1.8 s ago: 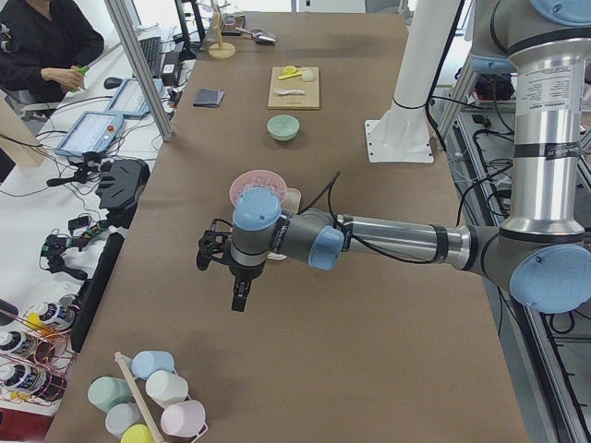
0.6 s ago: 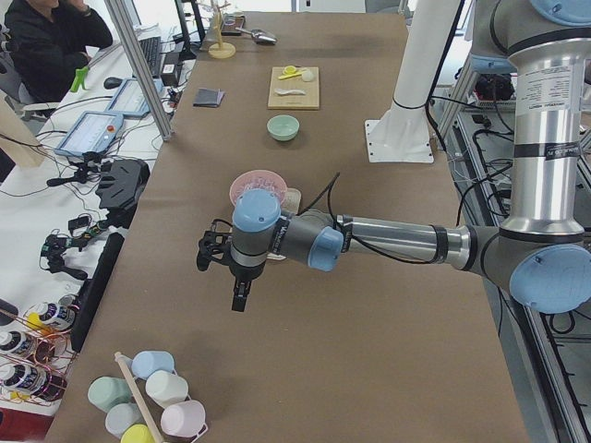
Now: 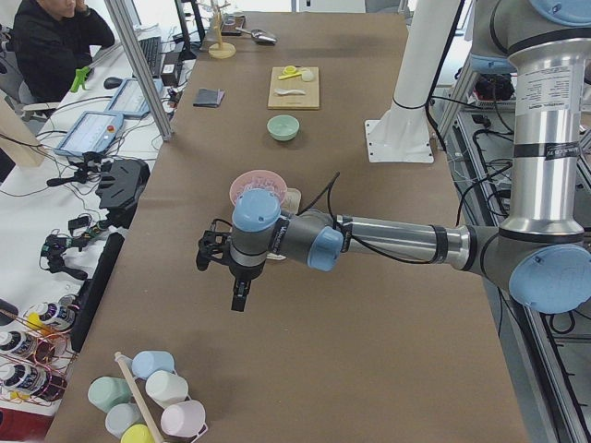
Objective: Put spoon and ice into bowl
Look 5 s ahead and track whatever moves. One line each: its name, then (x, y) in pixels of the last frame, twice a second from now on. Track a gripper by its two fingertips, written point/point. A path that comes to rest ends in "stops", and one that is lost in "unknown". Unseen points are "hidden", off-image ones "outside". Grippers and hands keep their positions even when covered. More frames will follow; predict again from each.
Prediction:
robot's left gripper: (238, 306)/(245, 274) (237, 305)/(244, 274) (236, 304)/(243, 273) (236, 305)/(243, 273) (236, 305)/(244, 274) (238, 307)/(244, 275) (238, 308)/(245, 276) (237, 307)/(244, 275) (237, 306)/(244, 274) (237, 305)/(244, 273) (225, 274)/(237, 245)

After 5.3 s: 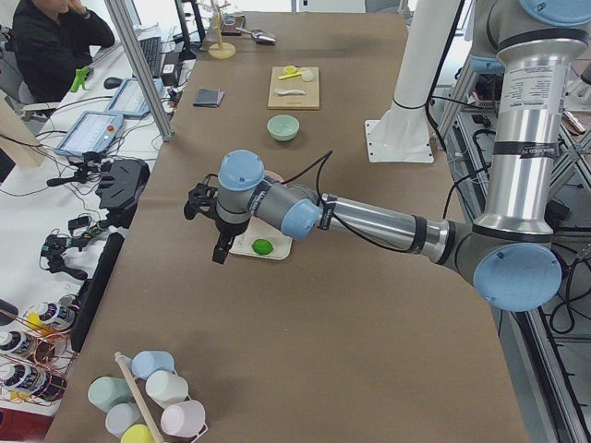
clear ice cube: hidden hidden hidden (257, 208) (257, 208) (257, 208) (257, 208) (257, 208) (256, 204) (256, 199) (254, 184)
robot's left gripper: (216, 243)/(229, 216) (217, 209)/(225, 184) (225, 198)/(228, 175) (239, 197)/(240, 177) (247, 200)/(247, 182) (253, 208)/(253, 193) (254, 211)/(254, 197) (255, 210)/(255, 200) (256, 211)/(256, 202) (256, 208)/(256, 202) (254, 186)/(255, 181)
robot's right gripper: (305, 8)/(306, 1) (299, 7)/(300, 1) (298, 10)/(299, 4) (298, 11)/(298, 6) (297, 11)/(297, 5) (296, 10)/(296, 5) (295, 10)/(296, 5) (295, 10)/(296, 5) (295, 10)/(296, 5) (295, 10)/(296, 5) (291, 18)/(292, 12)

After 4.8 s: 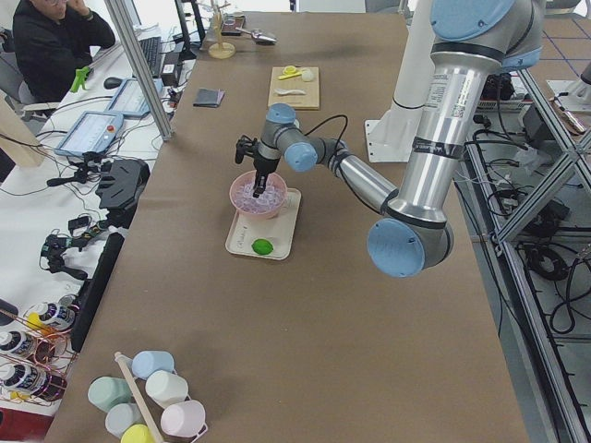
clear ice cube: (256, 196) (252, 170) (254, 149) (268, 137) (282, 126) (287, 124) (289, 123) (291, 122) (289, 125) (285, 130) (283, 132)
robot's left gripper: (255, 199)/(256, 193) (252, 169)/(253, 164) (253, 145)/(254, 139) (268, 132)/(268, 127) (283, 126)/(283, 121) (288, 125)/(288, 120) (288, 125)/(288, 120) (289, 123)/(289, 118) (293, 126)/(293, 121) (294, 125)/(294, 119) (279, 127)/(280, 110)
robot's right gripper: (293, 12)/(294, 7) (290, 29)/(290, 23) (291, 55)/(291, 46) (294, 77)/(293, 68) (291, 92)/(290, 82) (291, 96)/(290, 87) (291, 96)/(290, 92) (288, 94)/(288, 92) (284, 90)/(284, 88) (282, 89)/(282, 87) (286, 97)/(287, 95)

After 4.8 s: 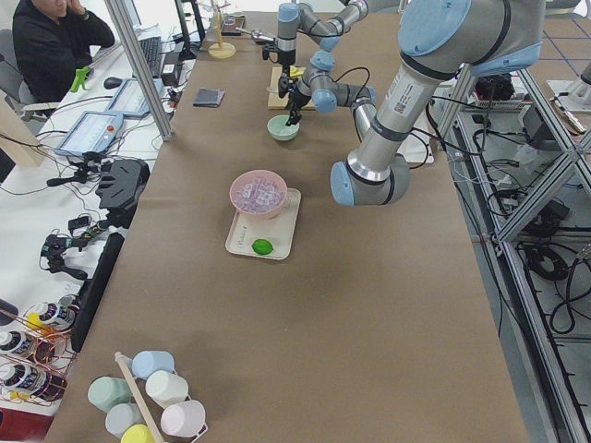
robot's left gripper: (289, 125)/(289, 113) (262, 132)/(266, 116) (233, 153)/(242, 138) (221, 167)/(233, 151) (221, 173)/(233, 157) (219, 190)/(231, 173) (219, 217)/(229, 197) (231, 264)/(240, 240) (240, 294)/(245, 263) (249, 289)/(253, 257) (254, 297)/(257, 266)
robot's right gripper: (284, 92)/(284, 90) (288, 103)/(289, 101) (287, 113)/(287, 111) (289, 122)/(290, 119) (287, 119)/(288, 114) (283, 80)/(281, 70) (276, 31)/(274, 23) (280, 14)/(279, 7) (294, 14)/(294, 9) stops

